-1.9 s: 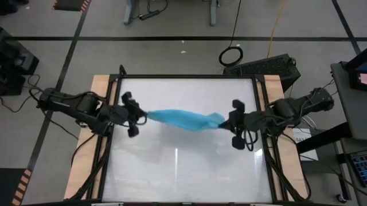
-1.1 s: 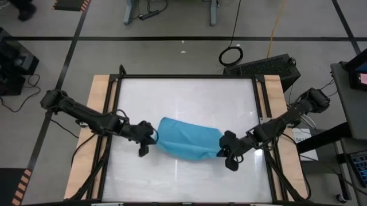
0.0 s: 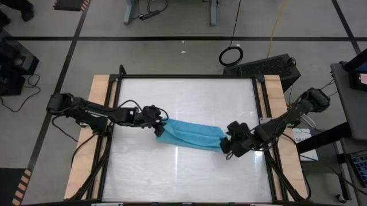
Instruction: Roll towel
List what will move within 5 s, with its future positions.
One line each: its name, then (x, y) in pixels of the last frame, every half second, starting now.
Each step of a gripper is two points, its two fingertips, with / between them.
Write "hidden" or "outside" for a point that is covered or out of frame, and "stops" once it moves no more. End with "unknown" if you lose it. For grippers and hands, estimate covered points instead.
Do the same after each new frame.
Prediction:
robot's left gripper: (163, 118)/(167, 124) (166, 124)/(168, 132) (164, 139)/(164, 144) (163, 140)/(163, 145) (162, 140)/(163, 145) (167, 139)/(167, 144) (169, 126)/(170, 131) (165, 126)/(167, 131) (166, 120)/(168, 125) (162, 117)/(165, 121) (181, 126)/(182, 131)
robot's right gripper: (219, 140)/(225, 134) (216, 146)/(218, 141) (214, 148)/(216, 142) (215, 142)/(216, 142) (220, 131)/(223, 128) (217, 138)/(220, 133) (212, 145)/(214, 142) (214, 150)/(215, 147) (213, 151)/(215, 148) (213, 151)/(215, 148) (219, 138)/(221, 136)

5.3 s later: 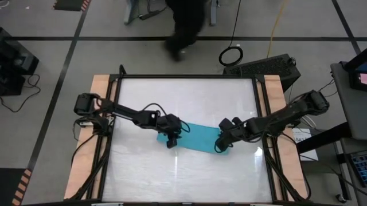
robot's left gripper: (181, 133)/(182, 138) (178, 136)/(179, 141) (176, 136)/(177, 141) (176, 136)/(177, 141) (176, 136)/(176, 141) (174, 136)/(174, 141) (179, 125)/(179, 131) (180, 112)/(178, 119) (172, 104)/(171, 110) stops
robot's right gripper: (218, 135)/(220, 133) (225, 135)/(227, 132) (226, 132)/(228, 129) (213, 137)/(215, 134) (229, 135)/(231, 132) (231, 133)/(233, 130) (223, 134)/(225, 132) (222, 136)/(223, 133) (220, 136)/(221, 133) (215, 137)/(216, 134) (216, 141)/(217, 138)

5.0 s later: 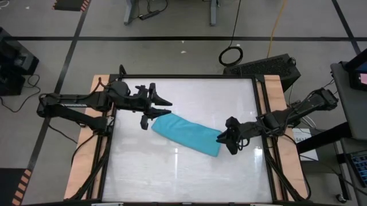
robot's left gripper: (172, 104)/(171, 111) (172, 104)/(171, 111) (172, 104)/(171, 111) (172, 106)/(171, 112) (176, 125)/(176, 132) (176, 133)/(177, 138) (175, 129)/(176, 134) (179, 117)/(178, 122) (189, 136)/(188, 142) (184, 155)/(183, 161) (180, 160)/(179, 166)
robot's right gripper: (216, 141)/(217, 138) (216, 143)/(217, 140) (213, 147)/(214, 144) (214, 149)/(215, 146) (215, 143)/(217, 139) (214, 143)/(217, 138) (210, 154)/(212, 150) (198, 164)/(200, 161) (200, 144)/(202, 139) (196, 122)/(198, 118) (192, 123)/(194, 119)

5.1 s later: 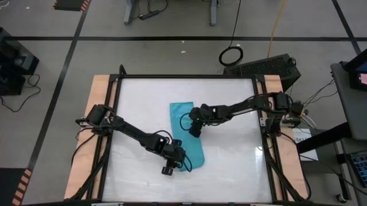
robot's left gripper: (179, 160)/(178, 166) (176, 162)/(174, 167) (179, 154)/(177, 160) (176, 165)/(173, 171) (176, 167)/(174, 173) (176, 167)/(174, 173) (176, 167)/(174, 173) (181, 167)/(179, 173) (181, 166)/(178, 172) (179, 170)/(177, 175) (179, 171)/(177, 178)
robot's right gripper: (191, 124)/(193, 120) (193, 123)/(195, 119) (195, 136)/(195, 131) (201, 167)/(199, 162) (199, 168)/(197, 163) (197, 166)/(195, 161) (196, 164)/(195, 162) (195, 165)/(194, 162) (196, 168)/(195, 165) (197, 167)/(196, 164) (197, 165)/(197, 164)

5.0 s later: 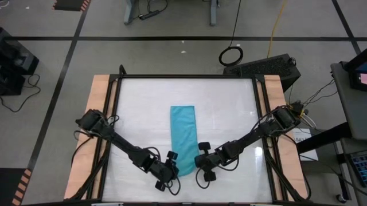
blue towel: (184, 140) (184, 141) (184, 141) (187, 142) (190, 142) (190, 144) (190, 144) (190, 145) (191, 145) (194, 139) (194, 138)
robot's left gripper: (179, 171)/(177, 178) (177, 168)/(173, 178) (178, 174)/(177, 175) (180, 171)/(180, 171) (181, 167)/(181, 167) (182, 169)/(182, 170) (179, 176)/(179, 182) (191, 148)/(192, 153) (193, 150)/(193, 154) (191, 143)/(192, 147) (191, 142)/(192, 146)
robot's right gripper: (197, 165)/(197, 164) (197, 165)/(197, 165) (197, 164)/(197, 164) (200, 169)/(200, 169) (204, 167)/(204, 163) (211, 172)/(211, 166) (211, 169)/(211, 166) (204, 165)/(205, 163) (195, 164)/(196, 162) (192, 169)/(193, 167) (189, 173)/(189, 171)

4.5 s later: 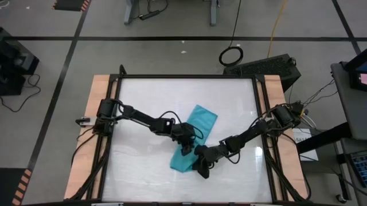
robot's left gripper: (191, 143)/(192, 147) (191, 141)/(192, 146) (192, 140)/(193, 144) (192, 141)/(193, 145) (193, 141)/(194, 144) (194, 137)/(196, 141) (194, 135)/(196, 138) (194, 142)/(196, 145) (194, 142)/(194, 146) (185, 142)/(184, 147) (186, 145)/(186, 150)
robot's right gripper: (192, 169)/(192, 167) (189, 173)/(189, 171) (196, 173)/(196, 171) (198, 168)/(200, 163) (192, 163)/(194, 160) (185, 166)/(186, 165) (187, 171)/(188, 169) (198, 176)/(199, 174) (203, 165)/(204, 163) (198, 155)/(199, 152) (202, 141)/(203, 139)

